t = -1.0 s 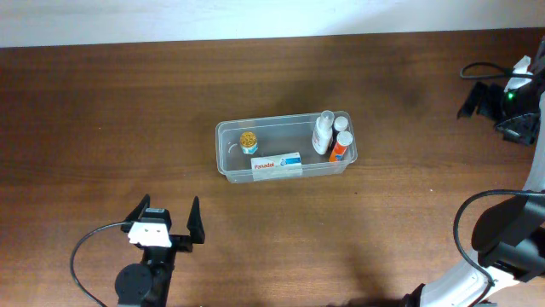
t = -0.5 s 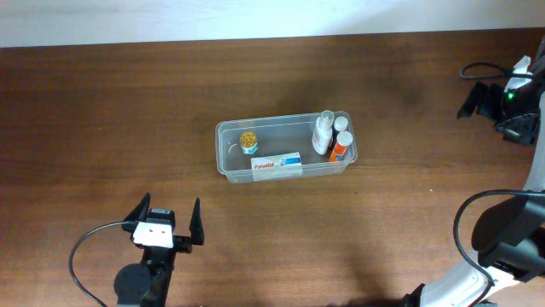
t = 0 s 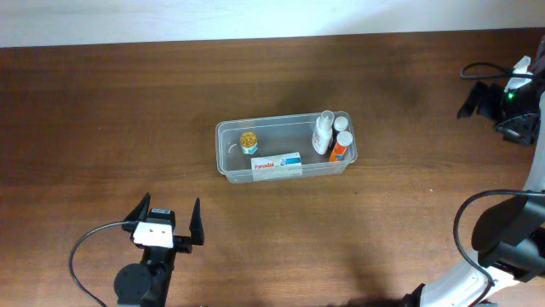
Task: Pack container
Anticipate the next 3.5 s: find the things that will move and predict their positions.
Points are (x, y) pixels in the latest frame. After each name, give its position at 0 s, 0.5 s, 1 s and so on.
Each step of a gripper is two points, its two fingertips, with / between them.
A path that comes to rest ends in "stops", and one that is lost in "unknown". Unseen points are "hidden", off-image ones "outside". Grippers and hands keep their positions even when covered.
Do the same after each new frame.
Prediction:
robot's right gripper: (459, 114)/(498, 134) (463, 113)/(504, 133) (448, 59)/(502, 69) (405, 165)/(456, 164) (392, 183)/(440, 177) (383, 182)/(427, 176) (376, 188)/(419, 183) (376, 189)/(419, 183)

